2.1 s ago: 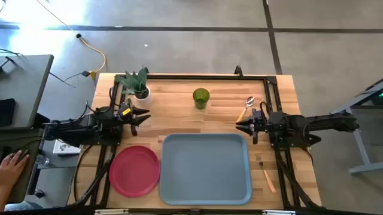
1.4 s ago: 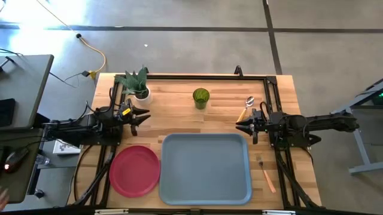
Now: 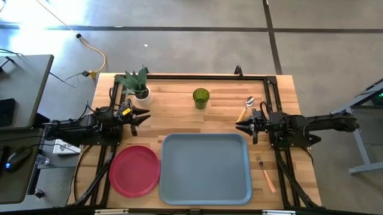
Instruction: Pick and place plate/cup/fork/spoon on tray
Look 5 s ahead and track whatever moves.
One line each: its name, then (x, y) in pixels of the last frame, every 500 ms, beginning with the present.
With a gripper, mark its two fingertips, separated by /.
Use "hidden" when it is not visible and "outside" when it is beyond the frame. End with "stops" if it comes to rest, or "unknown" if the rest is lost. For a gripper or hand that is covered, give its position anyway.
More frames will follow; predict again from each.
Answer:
robot's right gripper: (235, 127)/(236, 124) (235, 127)/(236, 124) (235, 127)/(236, 124) (235, 127)/(236, 124) (235, 127)/(236, 124) (235, 123)/(236, 121) (238, 111)/(238, 110) (243, 102)/(243, 101) (244, 95)/(245, 92) (232, 92)/(234, 89) (218, 90)/(220, 87)

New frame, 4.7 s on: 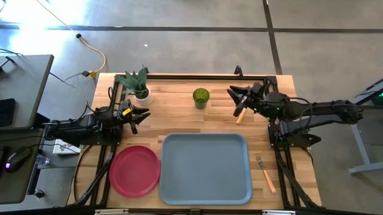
robot's right gripper: (227, 89)/(229, 86) (212, 90)/(214, 87) (204, 93)/(206, 90) (201, 97)/(203, 94) (197, 90)/(198, 87) (195, 82)/(198, 78) (198, 89)/(200, 83) (195, 98)/(197, 93) (197, 104)/(199, 99) (200, 106)/(201, 100) (201, 105)/(202, 104)

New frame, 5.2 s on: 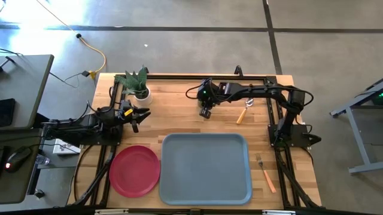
green cup: (204, 98) hidden hidden hidden (225, 130) (231, 140) (236, 150) (234, 151) stops
robot's right gripper: (201, 105)/(201, 104) (199, 110)/(199, 110) (198, 114)/(198, 113) (201, 121)/(201, 121) (215, 135)/(215, 135) (225, 145)/(225, 145) (228, 156)/(228, 156) (225, 157)/(225, 157) stops

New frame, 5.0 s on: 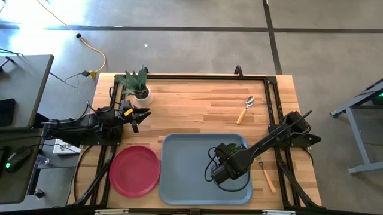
robot's left gripper: (150, 110)/(151, 113) (150, 110)/(151, 113) (150, 110)/(151, 113) (150, 110)/(151, 113) (150, 110)/(151, 113) (144, 102)/(144, 105) (138, 92)/(139, 97) (153, 96)/(154, 101) (153, 93)/(155, 98) (152, 91)/(154, 96) (150, 87)/(152, 92)
robot's right gripper: (224, 157)/(225, 156) (224, 157)/(226, 156) (224, 158)/(228, 154) (225, 156)/(229, 153) (225, 150)/(230, 147) (228, 128)/(232, 125) (231, 108)/(236, 106) (235, 98)/(240, 98) (242, 97)/(247, 98) (244, 107)/(249, 107) (242, 111)/(246, 112)

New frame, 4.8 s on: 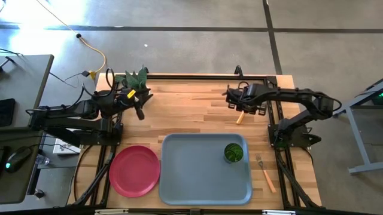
spoon with wooden handle: (245, 109) (245, 109) (245, 109) (243, 107) (236, 102) (226, 97) (211, 92) (205, 98) (205, 105) stops
robot's left gripper: (151, 89)/(153, 94) (149, 86)/(152, 90) (146, 83)/(149, 87) stops
robot's right gripper: (242, 109)/(247, 110) (243, 113)/(247, 115) (242, 113)/(246, 115) (243, 114)/(245, 114) (240, 109)/(240, 110) (223, 94)/(224, 94) (208, 88)/(209, 88) (204, 104)/(204, 104) (205, 109)/(205, 109) (203, 110)/(206, 109) (204, 107)/(207, 106)

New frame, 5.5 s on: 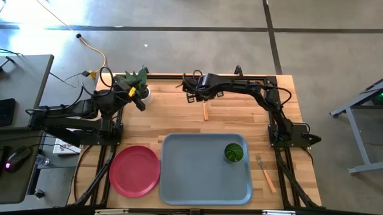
robot's left gripper: (142, 79)/(147, 84) (140, 70)/(146, 76) (153, 68)/(159, 73) (168, 63)/(175, 67) (183, 68)/(189, 71) (193, 79)/(199, 81) (195, 91)/(200, 92) (197, 97)/(202, 99) (191, 84)/(196, 88) (177, 75)/(182, 80) (172, 69)/(176, 74)
robot's right gripper: (202, 97)/(206, 96) (204, 79)/(208, 78) (215, 70)/(219, 69) (228, 56)/(233, 55) (239, 49)/(244, 47) (241, 48)/(246, 46) (243, 47)/(247, 45) (238, 52)/(243, 50) (230, 61)/(234, 60) (223, 80)/(227, 79) (213, 92)/(217, 91)

